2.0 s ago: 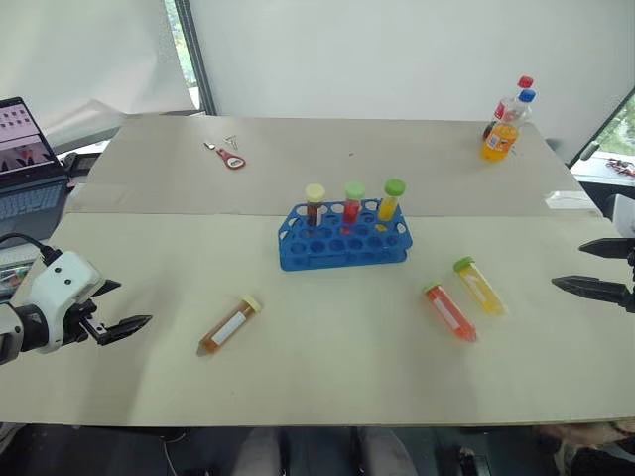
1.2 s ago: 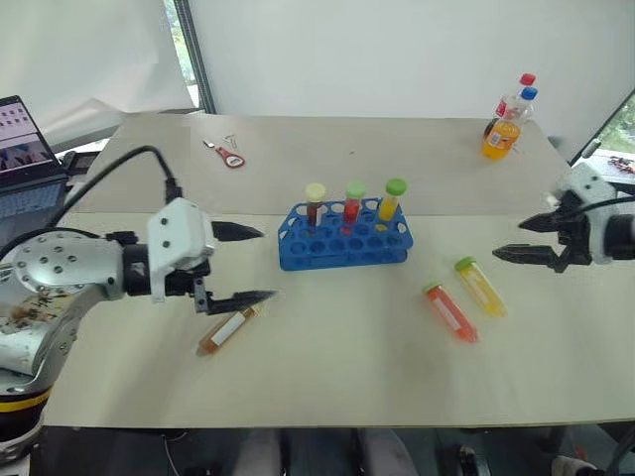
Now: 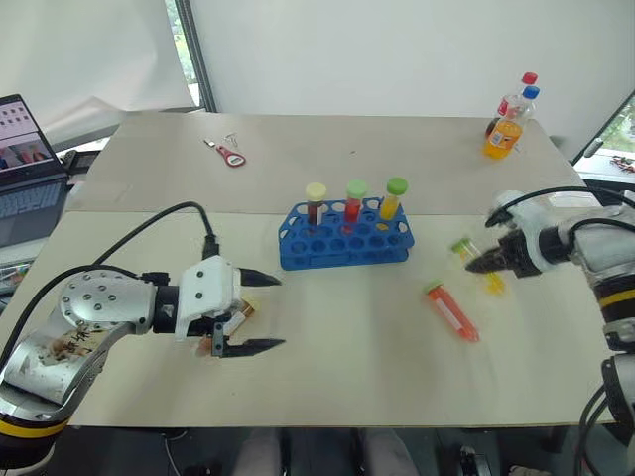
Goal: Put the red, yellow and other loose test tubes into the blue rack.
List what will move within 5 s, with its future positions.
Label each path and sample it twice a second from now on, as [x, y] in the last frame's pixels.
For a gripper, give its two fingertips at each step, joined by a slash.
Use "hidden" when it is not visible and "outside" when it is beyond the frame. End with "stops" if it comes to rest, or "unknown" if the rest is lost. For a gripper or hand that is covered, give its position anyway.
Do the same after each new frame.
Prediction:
yellow test tube with green cap: [479, 267] [407, 211] [398, 211] [396, 216] [398, 223] [401, 230] [402, 233] hidden hidden hidden [402, 233]
red test tube with green cap: [451, 312] [451, 312] [451, 312] [451, 312] [451, 312] [451, 312] [435, 297] [394, 259] [353, 220] [357, 217] [361, 222]
left gripper: [282, 284]/[286, 341] [278, 253]/[296, 306] [285, 248]/[304, 303] [292, 252]/[309, 308] [300, 272]/[311, 330] [308, 292]/[313, 353] [306, 295]/[312, 357] [289, 274]/[303, 329] [271, 253]/[295, 300] [274, 250]/[299, 296] [278, 242]/[305, 285]
right gripper: [470, 263]/[464, 268] [410, 201]/[396, 212] [405, 200]/[386, 208] [409, 213]/[391, 223] [426, 236]/[410, 258] [444, 259]/[429, 293] [430, 261]/[419, 295] [397, 235]/[380, 258] [363, 210]/[340, 220] [368, 207]/[347, 214] [371, 217]/[349, 219]

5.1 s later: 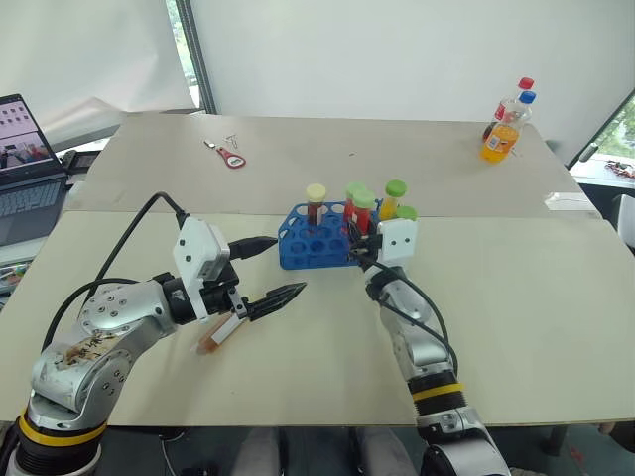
red test tube with green cap: [361, 223] [360, 235] [362, 235] [368, 235] [368, 235] [368, 235] [368, 235] [367, 235] [361, 237] stops
brown test tube with pale yellow cap: [229, 326] [229, 326] [230, 325] [231, 321] [248, 297] [334, 225] [342, 217] [341, 218] [330, 228] [322, 238] [321, 240]
left gripper: [279, 240]/[307, 283] [259, 243]/[286, 282] [222, 281]/[246, 315] [239, 293]/[259, 322] [263, 276]/[276, 292] [342, 199]/[360, 212] [346, 193]/[365, 203] [340, 196]/[360, 205] [321, 212]/[343, 224] [281, 231]/[307, 262] [197, 238]/[218, 275]
right gripper: [371, 219]/[349, 220] [374, 235]/[345, 254] [365, 275]/[356, 320] [383, 282]/[380, 329] [392, 268]/[383, 314] [426, 259]/[402, 299] [430, 267]/[401, 304] [437, 260]/[403, 290] [451, 252]/[413, 275] [467, 242]/[433, 269] [504, 215]/[481, 253]

